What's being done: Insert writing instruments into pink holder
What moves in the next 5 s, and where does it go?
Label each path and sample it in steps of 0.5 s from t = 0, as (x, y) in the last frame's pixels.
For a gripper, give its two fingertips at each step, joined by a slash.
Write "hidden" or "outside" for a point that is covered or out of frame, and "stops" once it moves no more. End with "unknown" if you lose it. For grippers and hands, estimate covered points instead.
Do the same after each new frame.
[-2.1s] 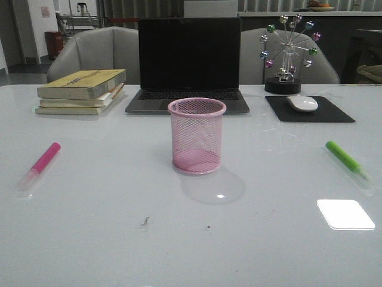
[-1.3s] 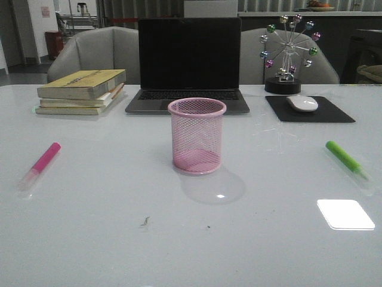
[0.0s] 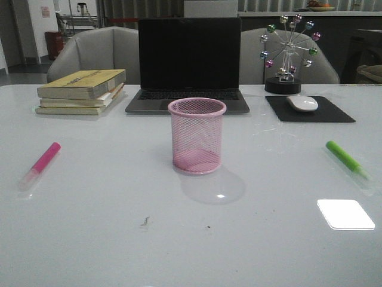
robot's right gripper: outside outside outside outside outside outside outside (363, 100)/outside (351, 145)/(377, 144) (344, 169)/(369, 169) (345, 173)/(363, 173)

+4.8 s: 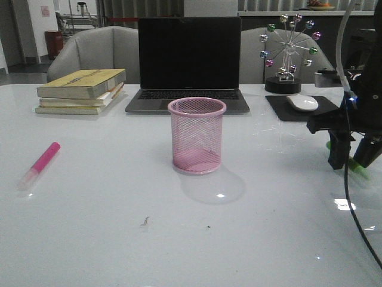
green highlighter pen: (349, 162) (346, 161) hidden hidden hidden (205, 55) (196, 99) (196, 126) stops
robot's right gripper: (342, 171)/(367, 171) (345, 174)/(363, 174) (330, 109)/(347, 108) outside outside (195, 62)/(210, 60) (187, 85)/(202, 82) (183, 92)/(202, 89) (248, 32)/(269, 30) outside outside

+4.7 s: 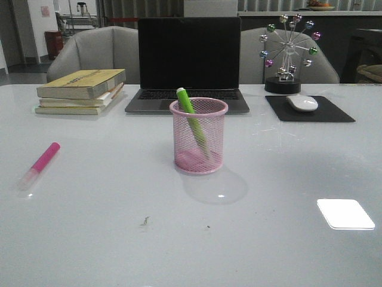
robot's left gripper: outside outside outside outside outside outside outside (19, 88)/(50, 87) (36, 144)/(65, 144) (27, 166)/(55, 166) (23, 178)/(50, 179)

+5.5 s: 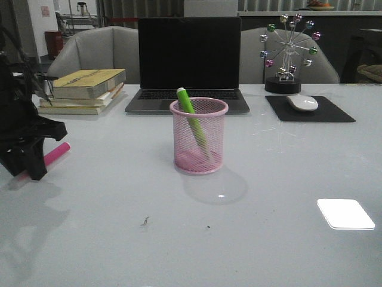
pink highlighter pen: (40, 164) (58, 137) (81, 101) hidden hidden (211, 53) (208, 71) (214, 84) (207, 127) stops
robot's left gripper: (28, 180)/(41, 180) (38, 173)/(49, 173) (108, 47)/(118, 46) outside (205, 27)/(218, 25) (209, 79)/(221, 78) (206, 95)/(218, 95) (209, 97)/(227, 97) (209, 80)/(229, 79) outside outside

